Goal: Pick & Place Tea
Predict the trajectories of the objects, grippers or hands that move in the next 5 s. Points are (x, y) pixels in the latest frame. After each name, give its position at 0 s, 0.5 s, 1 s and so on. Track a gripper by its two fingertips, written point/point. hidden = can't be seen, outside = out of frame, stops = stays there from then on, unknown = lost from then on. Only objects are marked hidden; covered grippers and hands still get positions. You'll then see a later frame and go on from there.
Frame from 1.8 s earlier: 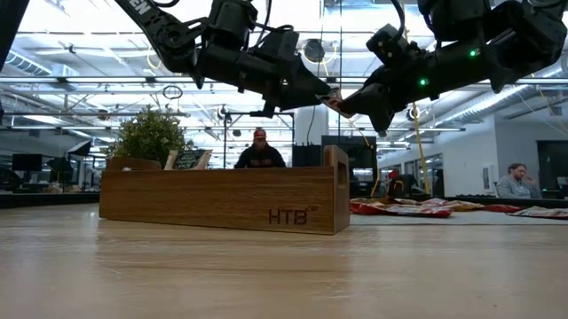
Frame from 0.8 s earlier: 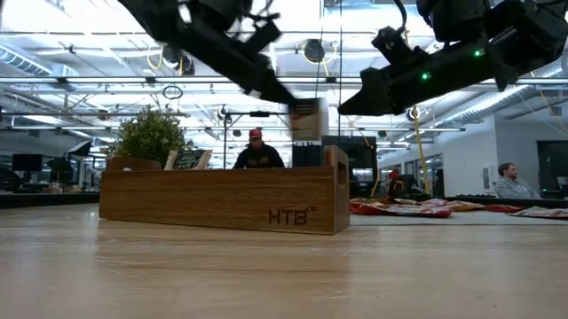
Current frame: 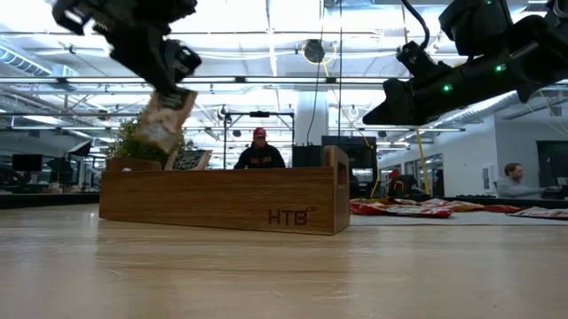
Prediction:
brown tea packet: (166, 120) (172, 151) (172, 167) (180, 167) (184, 174) stops
robot's left gripper: (175, 93)/(175, 93) (176, 126)/(176, 126) (175, 145)/(175, 145) (196, 147)/(193, 147) (202, 146)/(193, 147) (211, 42)/(205, 40) (201, 27)/(199, 24) stops
robot's right gripper: (363, 120)/(367, 120) (361, 117)/(365, 118) (361, 118)/(365, 118) (361, 117)/(365, 117) (361, 117)/(365, 117) (360, 113)/(364, 114) (380, 107)/(381, 104) (515, 150)/(526, 143) outside outside outside

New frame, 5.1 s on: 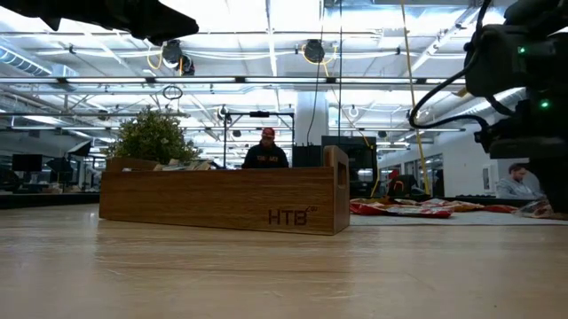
brown tea packet: (543, 209) (446, 153) (354, 102) (338, 101) (336, 98) (337, 99) (338, 102) (337, 101) (334, 99) (270, 96) (177, 102)
robot's left gripper: (201, 28)/(199, 24) (201, 28)/(199, 25) (201, 28)/(199, 24) (203, 20)/(201, 12) (261, 52)/(261, 41) (312, 92)/(319, 77) (333, 86)/(340, 74) (334, 89)/(341, 76) (335, 88)/(338, 83) (292, 76)/(292, 76) (154, 79)/(154, 79)
robot's right gripper: outside (433, 156)/(433, 157) (348, 92)/(348, 92) (338, 115)/(339, 115) (337, 111)/(337, 111) (337, 112)/(337, 111) (339, 116)/(339, 116) (337, 112)/(338, 112) (336, 109)/(337, 108) (332, 110)/(334, 112) (330, 111)/(332, 113)

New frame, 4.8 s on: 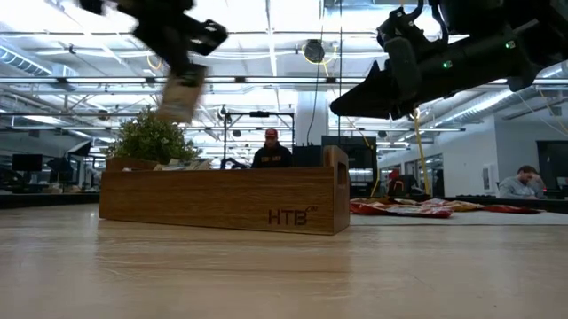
brown tea packet: (181, 94) (170, 115) (158, 137) (151, 167) (168, 171) (166, 169) (166, 169) (172, 170) (174, 171) stops
robot's left gripper: (179, 75)/(179, 75) (148, 120)/(148, 120) (157, 122)/(156, 122) (157, 152)/(155, 152) (188, 149)/(179, 148) (202, 115)/(194, 112) (141, 143)/(140, 143) (146, 178)/(146, 178) (145, 179)/(144, 179) (145, 179)/(145, 179) (135, 194)/(135, 194)

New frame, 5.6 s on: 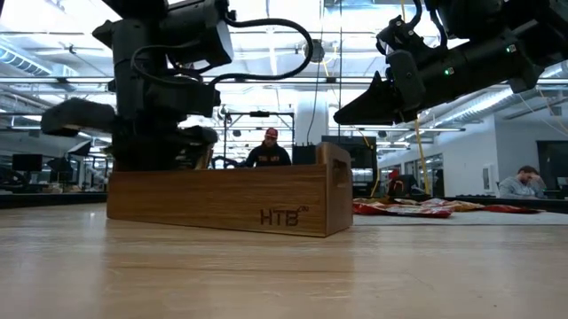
brown tea packet: (460, 205) (460, 205) (460, 205) (460, 205) (460, 205) (460, 205) (460, 205) (460, 205) (460, 205) (461, 206) (473, 203)
wooden tea box: (232, 196) (238, 196) (239, 196) (240, 196) (240, 196) (240, 196) (240, 196) (240, 196) (240, 196) (240, 196) (248, 196)
robot's left gripper: (158, 208)/(158, 208) (173, 204)/(173, 205) (185, 183)/(178, 184) (210, 119)/(206, 119) (206, 11)/(206, 11) (197, 38)/(196, 36) (196, 47)/(194, 45) stops
robot's right gripper: (333, 119)/(335, 120) (333, 119)/(335, 120) (333, 119)/(335, 120) (334, 121)/(336, 122) (341, 123)/(342, 124) (367, 112)/(369, 116) (413, 141)/(427, 139) (452, 182)/(465, 175) (462, 204)/(477, 197) (463, 208)/(474, 204) (469, 205)/(469, 205)

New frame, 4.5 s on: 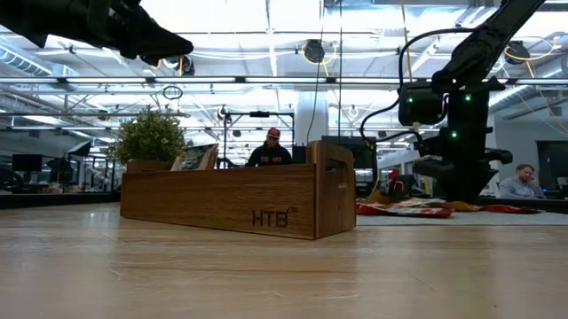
brown tea packet: (461, 206) (473, 203) (387, 136) (342, 116) (307, 108) (280, 102) (280, 99) (269, 87) (213, 98) (180, 112) (180, 131)
robot's left gripper: (196, 47)/(195, 46) (196, 47)/(195, 46) (198, 36)/(197, 35) (219, 55)/(220, 52) (262, 85)/(266, 65) (278, 92)/(281, 74) (277, 93)/(278, 88) (261, 64)/(261, 64) (177, 67)/(177, 67) (179, 102)/(179, 102) (178, 126)/(177, 126)
robot's right gripper: (463, 208)/(474, 204) (469, 205)/(469, 205) (393, 142)/(393, 142) (315, 109)/(315, 109) (289, 118)/(289, 118) (288, 118)/(288, 117) (288, 117)/(288, 116) (285, 115)/(288, 112) (295, 86)/(299, 83) (306, 89)/(309, 87) (306, 90)/(309, 88)

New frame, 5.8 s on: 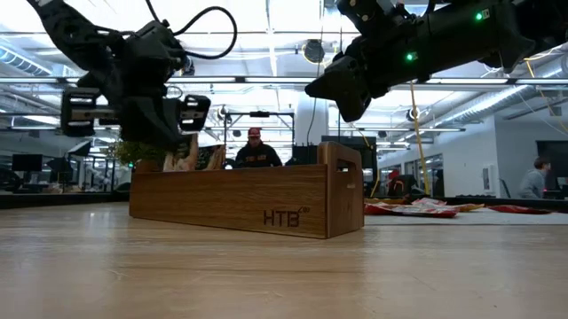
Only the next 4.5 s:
brown tea packet: (180, 160) (192, 161) (196, 158) (194, 159) (187, 162) (181, 166) (182, 166) (183, 166) (193, 166) (199, 166)
robot's left gripper: (181, 147)/(180, 147) (206, 147)/(202, 148) (209, 142)/(208, 142) (215, 142)/(203, 142) (220, 116)/(208, 113) (166, 139)/(165, 140) (167, 168)/(166, 168) (163, 187)/(163, 187) (174, 205)/(173, 205) (190, 192)/(188, 193)
robot's right gripper: (307, 92)/(309, 90) (307, 93)/(309, 91) (308, 95)/(310, 93) (308, 96)/(310, 94) (309, 100)/(311, 98) stops

